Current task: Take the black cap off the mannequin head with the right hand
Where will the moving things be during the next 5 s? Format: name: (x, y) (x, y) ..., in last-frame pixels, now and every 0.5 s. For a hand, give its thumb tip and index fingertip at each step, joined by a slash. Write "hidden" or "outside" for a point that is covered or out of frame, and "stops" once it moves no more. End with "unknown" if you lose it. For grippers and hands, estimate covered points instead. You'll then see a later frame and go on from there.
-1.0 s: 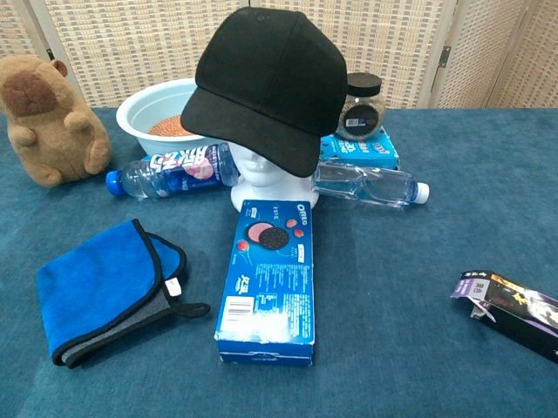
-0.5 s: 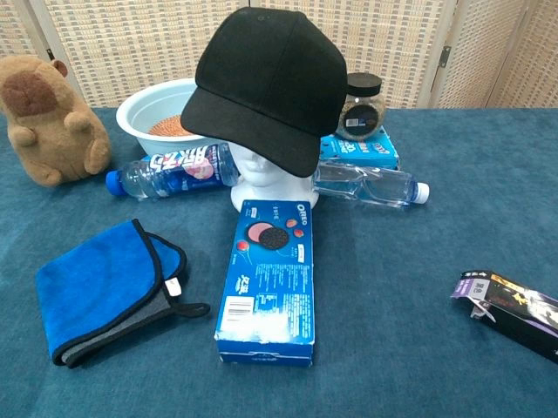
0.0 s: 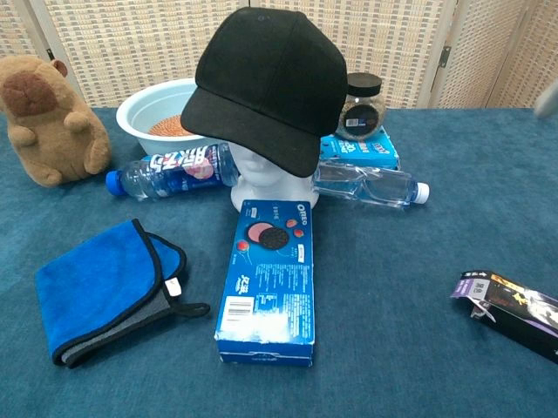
black baseball cap: (267, 89) (267, 89) (267, 89) (267, 89) (266, 88) (262, 84) (267, 72) (267, 53) (242, 30) (244, 2) (347, 2)
right five-fingered robot hand: (556, 187)/(539, 114) (417, 199)/(364, 130) (346, 185)/(295, 108) (321, 185)/(267, 101) (302, 185)/(245, 103) (276, 172)/(231, 107) (261, 118)/(246, 95) (253, 39)/(248, 31) outside outside outside

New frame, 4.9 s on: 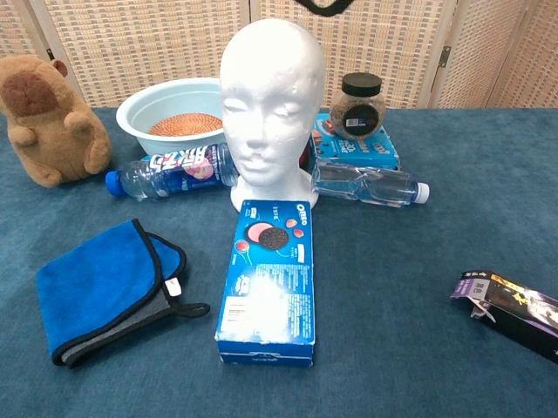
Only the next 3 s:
black baseball cap: (324, 0) (436, 9) (481, 61) (482, 119) (471, 148) (475, 164) (480, 174)
right five-fingered robot hand: outside outside outside (521, 73)/(518, 57) (500, 178)/(498, 154) (533, 206)/(496, 110) outside

